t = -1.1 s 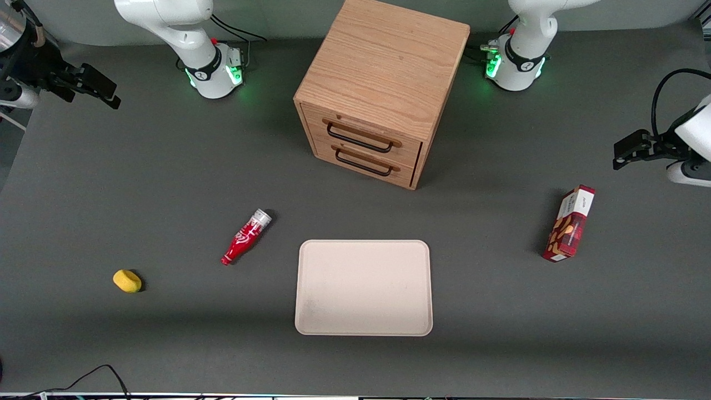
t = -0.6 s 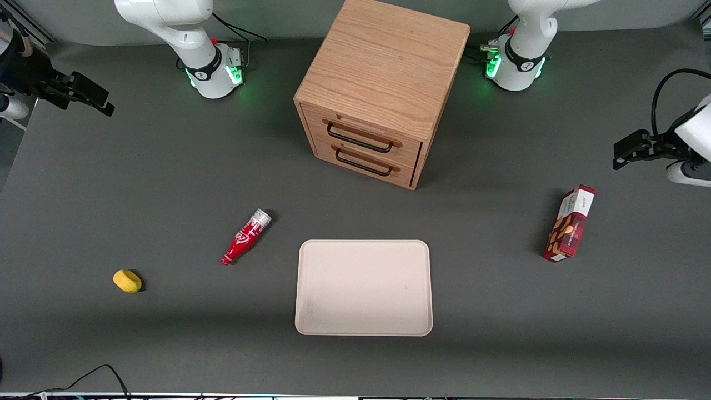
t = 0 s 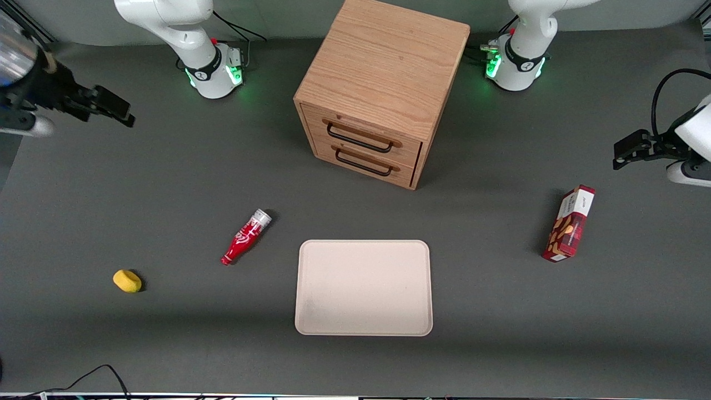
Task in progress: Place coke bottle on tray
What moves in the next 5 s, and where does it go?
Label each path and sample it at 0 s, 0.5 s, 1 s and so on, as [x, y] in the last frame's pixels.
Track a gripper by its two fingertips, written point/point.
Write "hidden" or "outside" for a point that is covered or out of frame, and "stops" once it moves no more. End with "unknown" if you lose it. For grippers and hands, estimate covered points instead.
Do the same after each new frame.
red coke bottle: [247, 236] [247, 236] [247, 236] [247, 236] [247, 236] [248, 237] [244, 239] [211, 239] [245, 249] [288, 271] [310, 277]
gripper: [91, 118]/[132, 123] [175, 182]/[206, 201] [220, 221]/[243, 242] [231, 224]/[253, 244] [239, 228]/[259, 247] [245, 233]/[257, 243] [239, 236]/[253, 246] [205, 236]/[226, 241] [229, 247]/[252, 246] [284, 271]/[303, 270] [304, 276]/[322, 275]

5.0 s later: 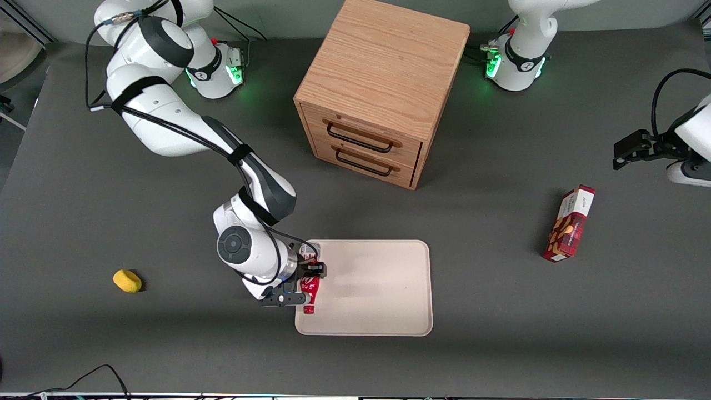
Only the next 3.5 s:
red coke bottle: [311, 278] [315, 283] [319, 288] [321, 288] [319, 288] [324, 287] [332, 286] [338, 286]
gripper: [305, 277]/[323, 276] [305, 288]/[321, 288] [301, 288]/[330, 285] [299, 289]/[328, 285] [296, 292]/[326, 289] [281, 284]/[314, 281] [176, 231]/[219, 233] [63, 148]/[107, 158]

